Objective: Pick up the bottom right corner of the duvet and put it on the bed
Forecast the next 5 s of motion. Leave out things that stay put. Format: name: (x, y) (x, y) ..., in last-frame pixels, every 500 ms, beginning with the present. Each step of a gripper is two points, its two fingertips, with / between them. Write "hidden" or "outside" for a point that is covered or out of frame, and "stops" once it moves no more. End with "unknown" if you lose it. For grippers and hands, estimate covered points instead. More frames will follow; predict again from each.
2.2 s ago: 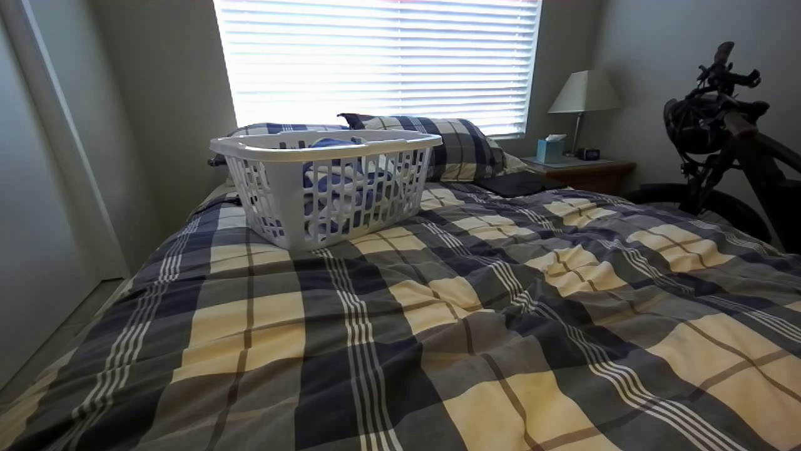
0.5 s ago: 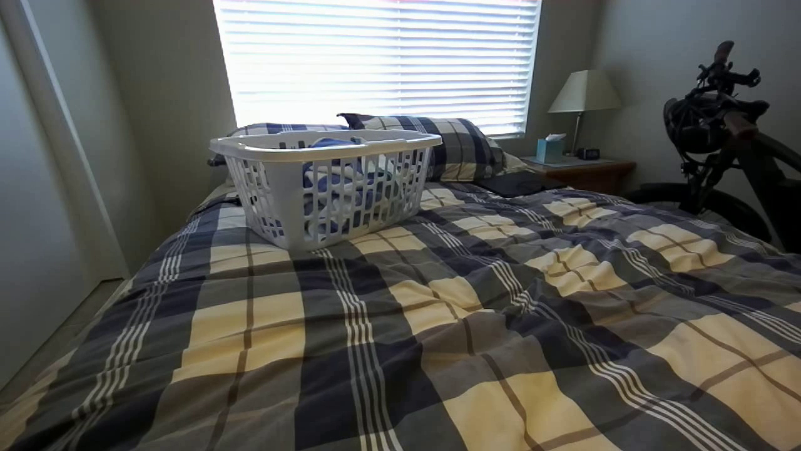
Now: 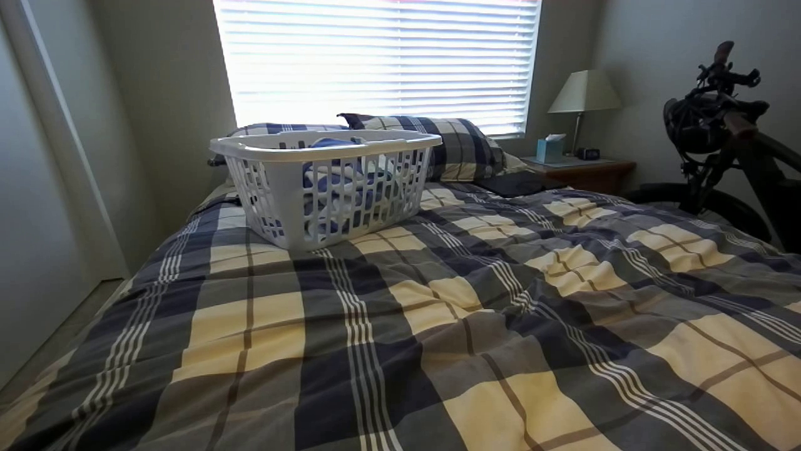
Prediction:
gripper: outside outside outside outside outside outside outside outside outside outside (774, 116)/(773, 116)

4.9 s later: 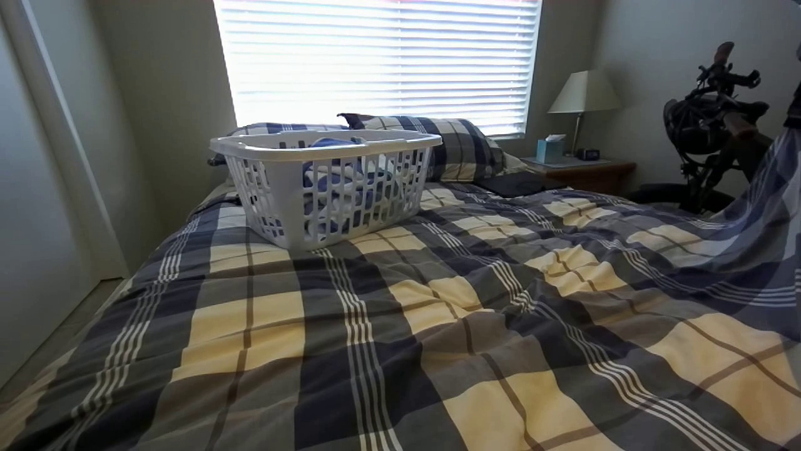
plaid duvet: (456, 318) (467, 310) (482, 296) (491, 288) (487, 293) (477, 303) (466, 311) (463, 314) (460, 316) stops
gripper: (794, 127)/(794, 127) (736, 75)/(736, 75) outside outside outside (608, 85)/(608, 85) (611, 166)/(608, 169) (669, 146)/(660, 165) (719, 130)/(702, 148) outside outside

